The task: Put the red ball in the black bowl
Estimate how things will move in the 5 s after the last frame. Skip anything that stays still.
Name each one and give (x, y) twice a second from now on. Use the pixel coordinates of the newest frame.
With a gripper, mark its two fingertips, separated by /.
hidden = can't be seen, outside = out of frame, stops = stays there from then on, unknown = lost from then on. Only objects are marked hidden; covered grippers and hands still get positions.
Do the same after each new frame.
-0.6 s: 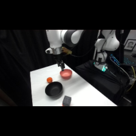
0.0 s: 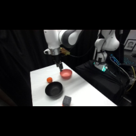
red-orange ball: (50, 80) (50, 80) (50, 80) (50, 80) (50, 80) (50, 80) (49, 80) (50, 79) (50, 78) (51, 77) (53, 81)
black robot gripper: (61, 71)/(58, 67) (56, 73)/(54, 68) (51, 75)/(50, 70) (50, 77)/(49, 73) (49, 81)/(48, 76) (49, 81)/(48, 78) (49, 81)/(49, 78) (49, 80)/(49, 77) (50, 79)/(50, 76) (51, 78)/(50, 75) (54, 82)/(53, 79)

